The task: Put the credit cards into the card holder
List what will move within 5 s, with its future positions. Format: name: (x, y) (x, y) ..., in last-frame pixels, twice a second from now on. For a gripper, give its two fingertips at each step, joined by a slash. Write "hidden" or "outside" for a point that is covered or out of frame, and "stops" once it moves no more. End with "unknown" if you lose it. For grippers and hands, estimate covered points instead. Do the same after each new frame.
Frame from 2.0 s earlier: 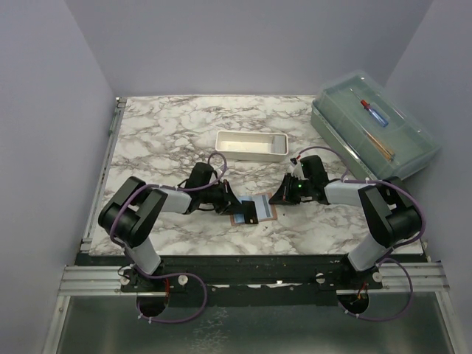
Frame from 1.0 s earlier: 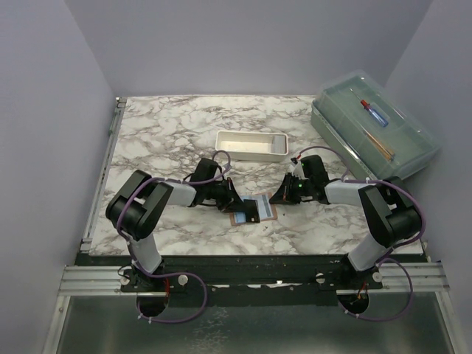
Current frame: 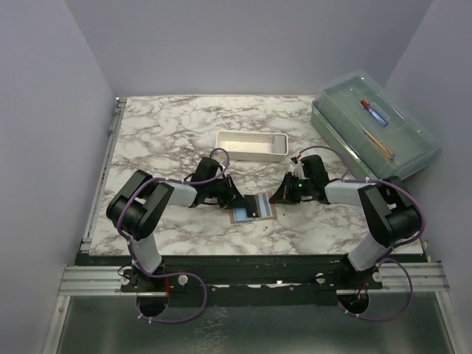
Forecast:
black credit card: (252, 206) (255, 206) (259, 206) (264, 206) (265, 206) (259, 208) stops
robot's left gripper: (248, 204)/(248, 204) (252, 204)/(252, 204) (255, 204)/(255, 204) (259, 205)/(261, 204) (260, 205)/(263, 203) (247, 209)/(257, 207) (232, 203)/(249, 200) (225, 211)/(243, 208) stops
robot's right gripper: (270, 200)/(270, 200) (271, 201)/(274, 202) (273, 203)/(273, 203) (272, 203)/(272, 203) (272, 203)/(272, 203) (275, 197)/(275, 197) (275, 149)/(290, 152) (270, 143)/(288, 142) (278, 147)/(290, 146) (277, 144)/(290, 141) (278, 143)/(286, 141)

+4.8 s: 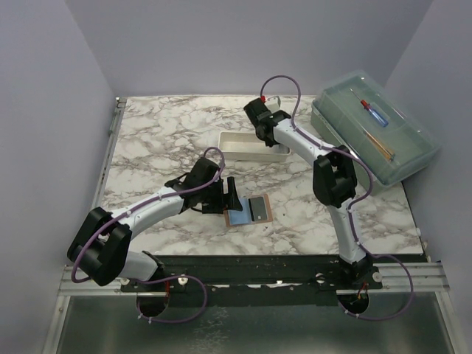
silver credit card: (280, 145) (279, 145) hidden hidden hidden hidden (252, 203) (254, 206) stops
robot's left gripper: (224, 211)/(242, 209) (224, 211)/(242, 209) (224, 211)/(242, 208) (224, 211)/(242, 208) (224, 211)/(242, 208) (224, 213)/(241, 209) (222, 215)/(237, 211) (223, 215)/(230, 213) stops
robot's right gripper: (278, 142)/(288, 140) (275, 144)/(288, 142) (275, 147)/(286, 144) (278, 144)/(284, 142) (280, 142)/(280, 142) (280, 138)/(280, 138) (258, 189)/(258, 189) (256, 203)/(256, 203) stops

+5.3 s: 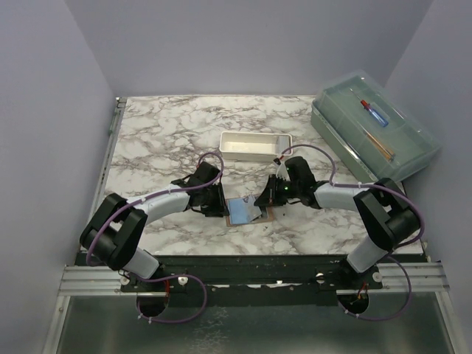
robot's left gripper: (223, 215)/(228, 213) (224, 215)/(228, 213) (225, 214)/(229, 213) (226, 214)/(230, 213) (229, 213)/(233, 212) (230, 213)/(233, 212) (221, 217)/(228, 215) (233, 208)/(240, 206) (238, 208)/(245, 205) stops

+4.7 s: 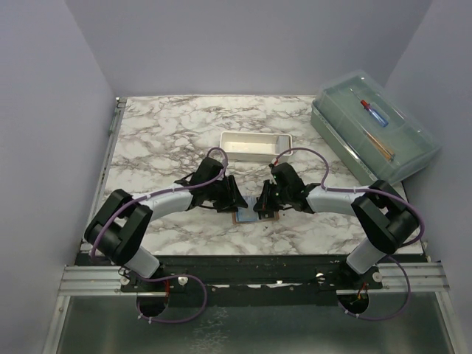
silver credit card: (247, 209) (247, 209) (247, 209) (248, 208) (249, 208) (254, 207) (258, 207) (262, 207) stops
robot's left gripper: (239, 209)/(247, 205) (241, 208)/(251, 205) (237, 207)/(249, 203) (239, 208)/(247, 205) (245, 206)/(252, 204) (253, 201)/(260, 199) (253, 203)/(265, 200) (251, 200)/(267, 197) (236, 209)/(252, 208) (232, 210)/(248, 210) (231, 209)/(248, 209)
robot's right gripper: (255, 208)/(255, 208) (255, 208)/(255, 208) (255, 208)/(255, 208) (255, 208)/(255, 208) (255, 208)/(255, 208) (258, 208)/(259, 209) (269, 208)/(273, 209) (275, 177)/(289, 180) (276, 148)/(294, 149) (279, 146)/(295, 145) (284, 144)/(293, 143)

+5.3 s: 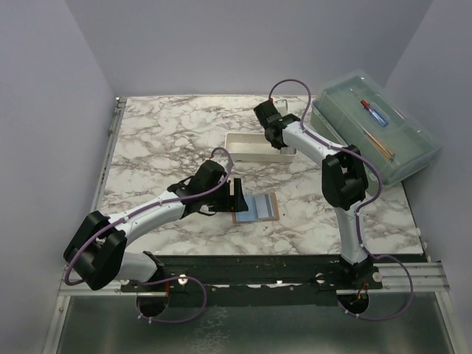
silver credit card: (286, 145) (283, 151) (274, 167) (264, 183) (258, 192) (250, 211) (251, 212) (252, 210) (253, 210) (255, 208) (256, 207)
robot's left gripper: (231, 209)/(247, 209) (227, 204)/(244, 203) (246, 185)/(255, 179) (254, 183)/(258, 176) (255, 188)/(255, 188) (248, 207)/(248, 207) (249, 209)/(249, 209) (250, 206)/(250, 206) (251, 208)/(251, 208) (253, 204)/(253, 204) (253, 203)/(253, 203)
robot's right gripper: (286, 144)/(288, 144) (285, 138)/(285, 138) (278, 165)/(278, 165) (267, 181)/(267, 181) (264, 187)/(267, 188) (268, 204)/(269, 204) stops

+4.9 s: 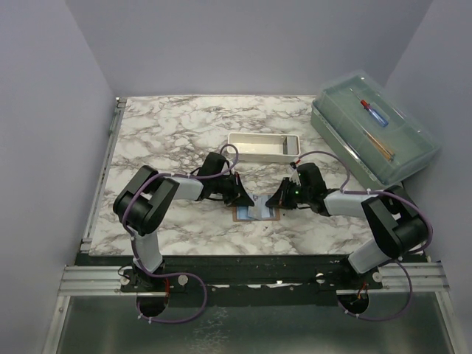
robot's right gripper: (268, 203)/(268, 203) (268, 203)/(268, 203) (268, 203)/(268, 203) (274, 204)/(276, 205) (270, 203)/(272, 204) (274, 203)/(277, 204) (282, 205)/(290, 208) (280, 203)/(282, 203) (278, 202)/(279, 203) stops

